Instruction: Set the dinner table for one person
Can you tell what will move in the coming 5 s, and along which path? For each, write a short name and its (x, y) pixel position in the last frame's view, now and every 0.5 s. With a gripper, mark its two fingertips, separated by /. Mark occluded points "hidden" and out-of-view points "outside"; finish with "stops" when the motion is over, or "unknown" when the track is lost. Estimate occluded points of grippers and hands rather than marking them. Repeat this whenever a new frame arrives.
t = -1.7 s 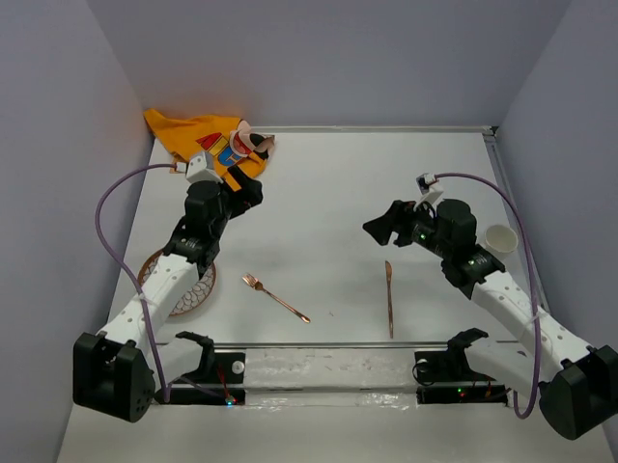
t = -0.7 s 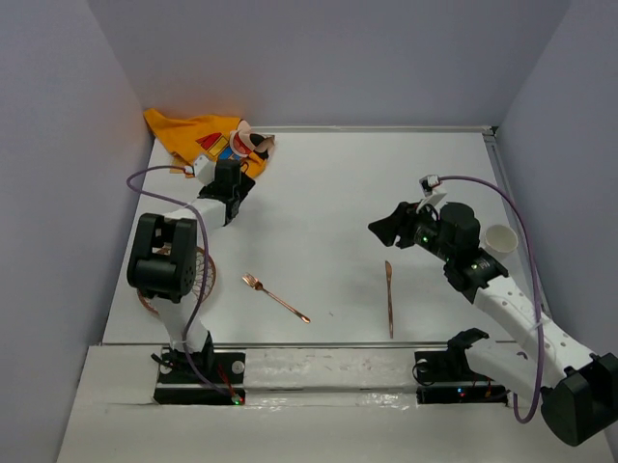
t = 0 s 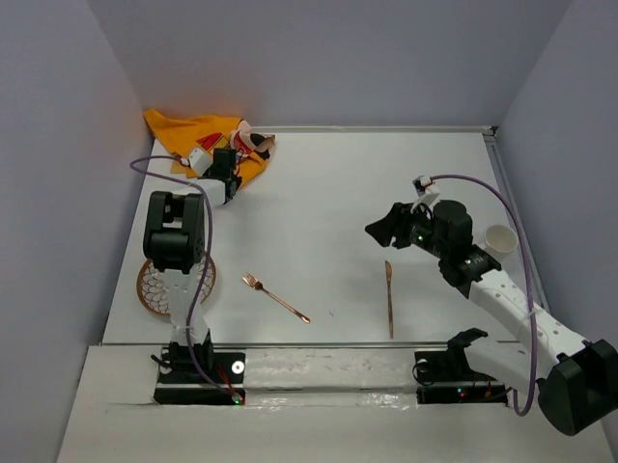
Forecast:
orange Mickey Mouse placemat: (211, 146) (242, 161) (265, 173) (268, 175) (269, 176) (269, 176) (269, 176) (269, 176) (279, 177) (297, 182) (311, 177)
robot's left gripper: (228, 187)/(232, 182) (259, 184)/(259, 184) (292, 214)/(310, 203) (287, 221)/(299, 211) (288, 216)/(296, 208) (290, 214)/(295, 207) (292, 211)/(293, 210) (282, 208)/(282, 208) (246, 169)/(246, 169) (190, 132)/(190, 132) (190, 119)/(190, 119)
robot's right gripper: (364, 228)/(376, 225) (363, 228)/(377, 225) (369, 220)/(386, 219) (363, 216)/(368, 216) (347, 215)/(357, 217) (333, 217)/(343, 220) (326, 209)/(334, 214) (323, 210)/(325, 211) (341, 197)/(341, 197) (415, 138)/(415, 138) (424, 121)/(424, 121)

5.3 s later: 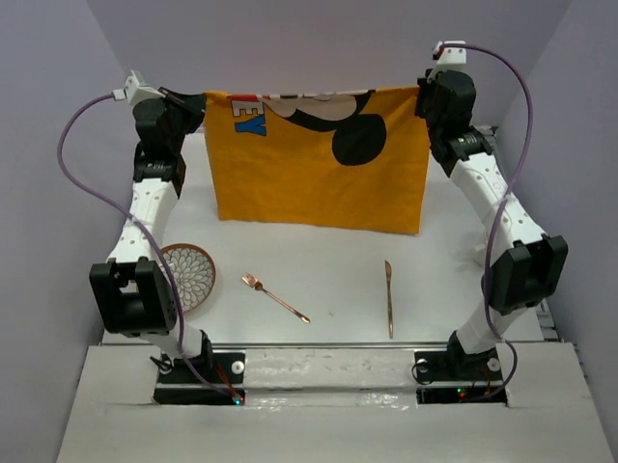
orange Mickey Mouse placemat: (317, 160) (319, 170) (321, 179) (323, 190) (323, 195) (324, 199) stops
robot's left gripper: (202, 95)/(202, 95) (213, 126)/(213, 126) (233, 214)/(233, 214) (232, 227)/(232, 227) (230, 229)/(230, 229) (231, 236)/(231, 236) (223, 233)/(231, 224) (216, 214)/(225, 206) (203, 193)/(218, 187) (194, 200)/(224, 195) (194, 201)/(225, 197)
robot's right gripper: (428, 87)/(428, 87) (437, 103)/(437, 103) (413, 209)/(413, 209) (414, 231)/(414, 231) (411, 236)/(411, 236) (412, 238)/(412, 238) (409, 235)/(419, 239) (409, 235)/(409, 235) (408, 245)/(409, 246) (397, 237)/(397, 237) (392, 242)/(396, 244)

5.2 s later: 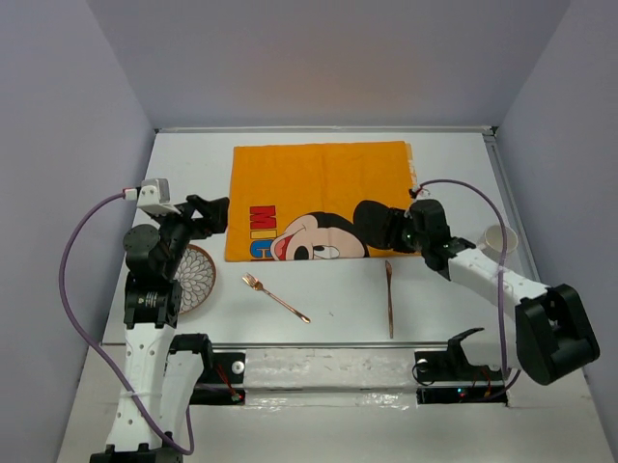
flower-patterned plate: (177, 280) (177, 280) (177, 280) (180, 281) (184, 282) (200, 265) (256, 218) (303, 199) (325, 195) stops
robot's left gripper: (195, 201)/(226, 198) (210, 196)/(239, 200) (204, 186)/(234, 187) (191, 180)/(224, 183) (193, 190)/(227, 191) (181, 194)/(216, 192) (180, 197)/(215, 195) (186, 197)/(221, 196) (188, 197)/(222, 196) (188, 197)/(223, 196) (192, 198)/(227, 199)
robot's right gripper: (372, 238)/(386, 240) (308, 287)/(323, 277) (247, 274)/(262, 264) (208, 273)/(224, 267) (207, 278)/(208, 278) (229, 258)/(229, 258) (322, 183)/(322, 183) (346, 195)/(346, 195) (349, 206)/(349, 206) (343, 200)/(353, 209) (376, 190)/(399, 202)

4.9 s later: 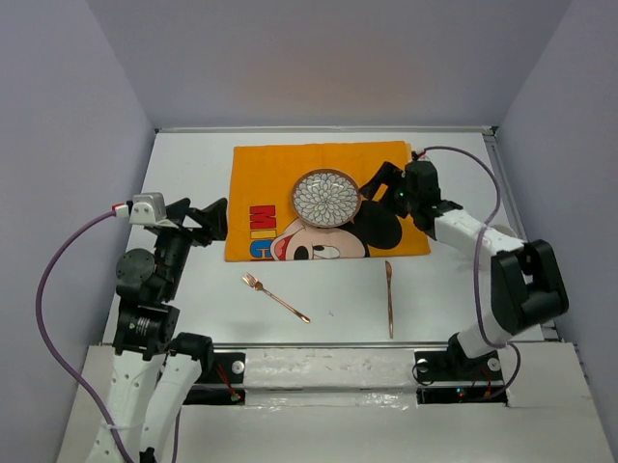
white mug: (496, 245) (496, 245) (496, 245) (490, 242) (472, 210) (424, 151) (403, 145) (397, 144) stops
robot's left gripper: (190, 198)/(225, 197) (205, 205)/(238, 213) (208, 208)/(241, 219) (208, 208)/(241, 219) (209, 206)/(242, 216) (209, 203)/(243, 209) (209, 202)/(243, 206) (208, 201)/(242, 206) (204, 201)/(238, 204) (195, 200)/(230, 200) (190, 200)/(225, 199)
robot's right gripper: (362, 190)/(383, 202) (467, 198)/(493, 215) (483, 222)/(500, 233) (485, 227)/(485, 227) (462, 185)/(462, 185) (412, 139)/(412, 139) (389, 139)/(389, 139) (383, 139)/(394, 136) (363, 139)/(389, 133) (286, 282)/(302, 267) (272, 309)/(285, 296)

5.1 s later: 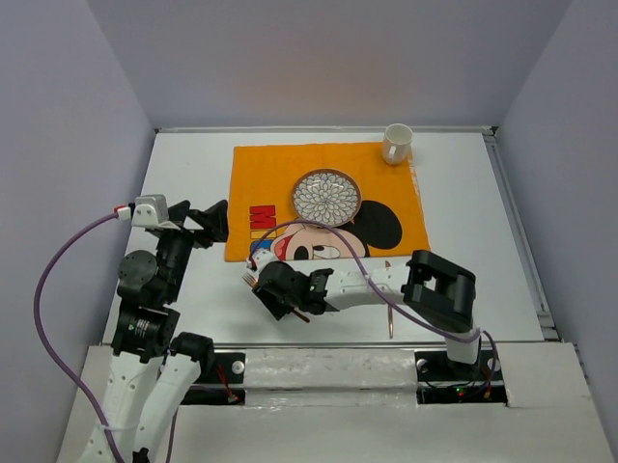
copper fork: (275, 298) (273, 299) (269, 292) (266, 274) (266, 231) (268, 206) stops
robot's right gripper: (270, 306)/(281, 295) (269, 296)/(269, 296) (265, 292)/(265, 292) (266, 269)/(266, 269) (265, 207)/(265, 207) (270, 203)/(270, 203) (266, 201)/(266, 201) (268, 199)/(277, 199) (279, 194)/(294, 193) (375, 290)/(390, 291) (386, 301)/(392, 302)

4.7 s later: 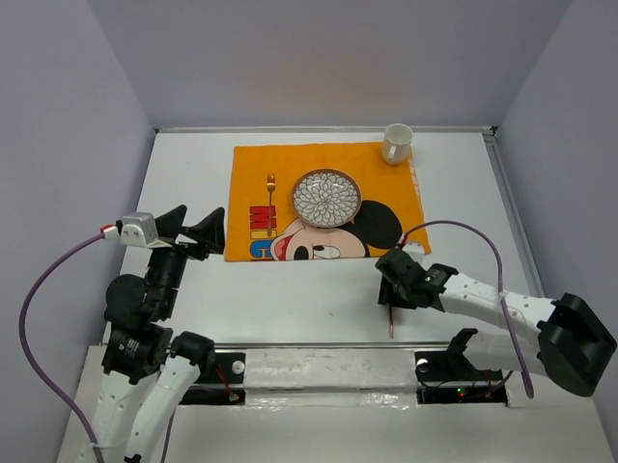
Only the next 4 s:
copper knife: (389, 298) (390, 298) (380, 253) (379, 210) (380, 199) stops
robot's right gripper: (381, 298)/(395, 301) (388, 303)/(389, 303) (383, 273)/(383, 273) (382, 203)/(382, 203) (381, 198)/(381, 198) (382, 202)/(382, 202) (381, 201)/(385, 201) (372, 189)/(399, 191) (402, 184)/(429, 177)

